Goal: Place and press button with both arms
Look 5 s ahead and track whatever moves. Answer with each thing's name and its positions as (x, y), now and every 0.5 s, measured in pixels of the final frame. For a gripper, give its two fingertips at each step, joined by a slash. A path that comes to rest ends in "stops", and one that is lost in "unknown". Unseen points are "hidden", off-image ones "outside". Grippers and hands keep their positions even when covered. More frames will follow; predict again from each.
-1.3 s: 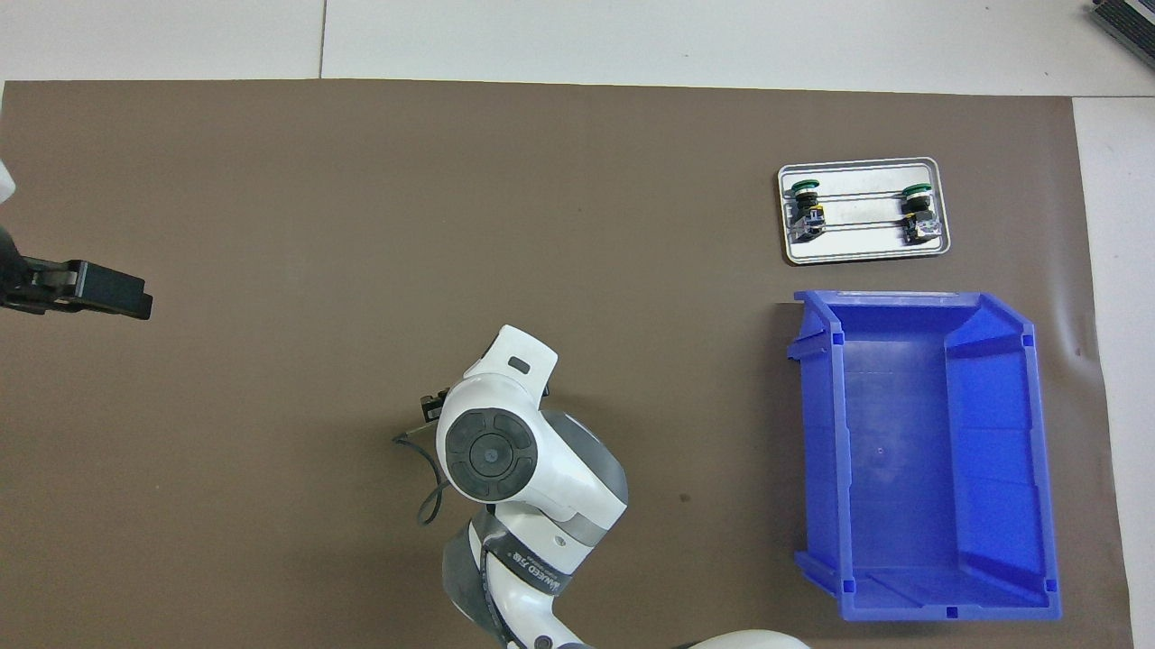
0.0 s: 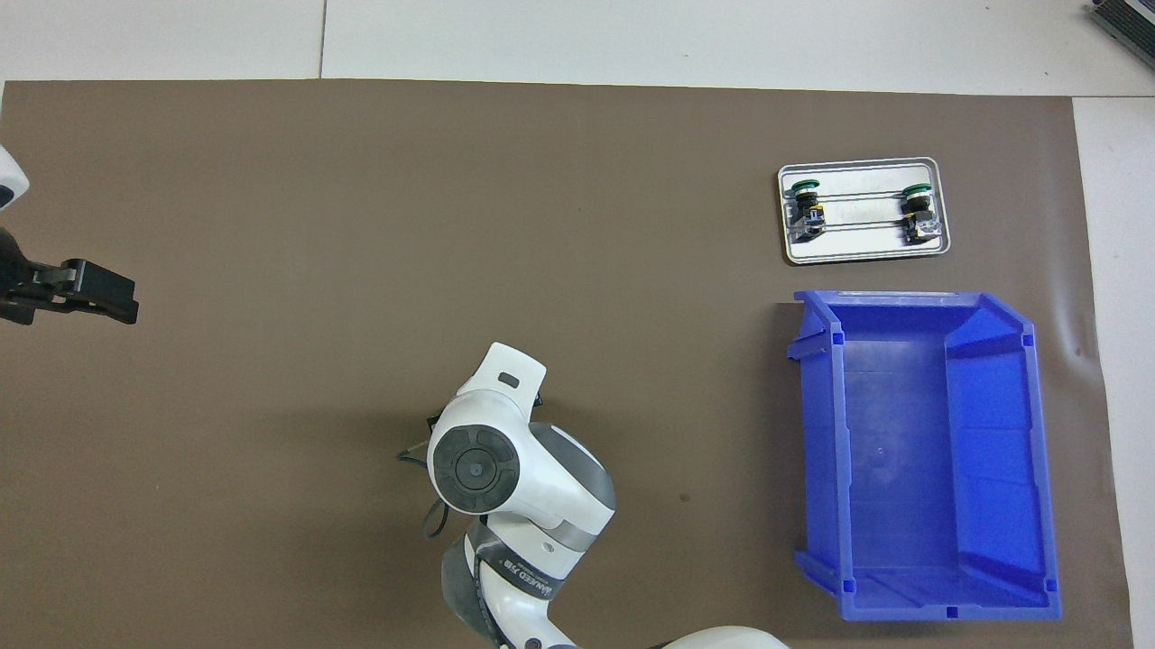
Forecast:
green push button: hidden hidden hidden (934, 275) (951, 337) (919, 357) hidden (886, 379) stops
robot's left gripper: (124, 312)/(25, 313) (157, 300)/(64, 300) (154, 298)/(59, 299) (120, 299)/(17, 300) stops
robot's right gripper: (502, 393)/(474, 402) (541, 343)/(508, 350) (792, 274)/(753, 282) (983, 292)/(944, 296) (944, 347)/(911, 350) (907, 369)/(878, 369) (896, 374)/(861, 373) (935, 351)/(868, 349) (1036, 303)/(950, 301) (1130, 300)/(1032, 293) (1117, 299)/(1020, 293)

